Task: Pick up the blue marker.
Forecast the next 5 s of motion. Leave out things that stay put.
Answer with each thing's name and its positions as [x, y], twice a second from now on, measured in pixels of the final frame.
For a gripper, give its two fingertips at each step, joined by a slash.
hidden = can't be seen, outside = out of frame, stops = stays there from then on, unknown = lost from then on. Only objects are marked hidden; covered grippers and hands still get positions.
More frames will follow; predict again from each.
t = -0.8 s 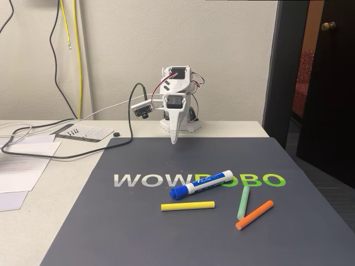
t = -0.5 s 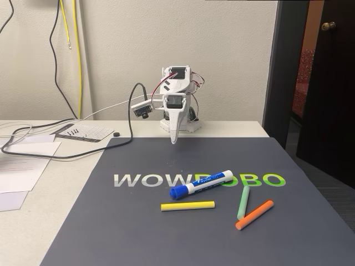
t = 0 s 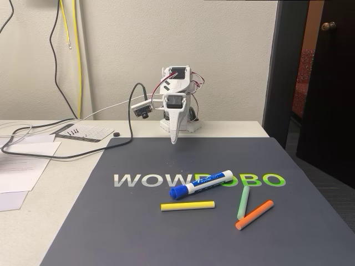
blue marker: [201, 185] [201, 185] [201, 185] [201, 185] [201, 185] [201, 185] [201, 185] [201, 185] [201, 184] [198, 178] [198, 148]
gripper: [172, 144]/[172, 144] [172, 144]/[172, 144] [171, 140]/[171, 140] [176, 128]/[176, 128] [175, 154]/[175, 154] [191, 157]/[191, 157] [202, 170]/[210, 175] [204, 179]/[213, 186] [204, 183]/[212, 188] [203, 182]/[207, 185] [202, 148]/[205, 150]

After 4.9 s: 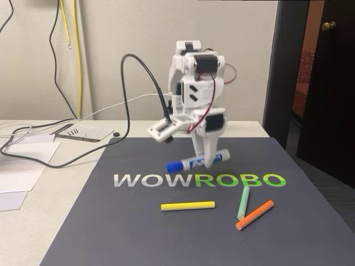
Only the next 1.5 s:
blue marker: [197, 161] [199, 96] [198, 65] [188, 80]
gripper: [203, 164]/[206, 166] [206, 89]/[207, 86] [204, 67]/[205, 64] [193, 100]/[194, 97]

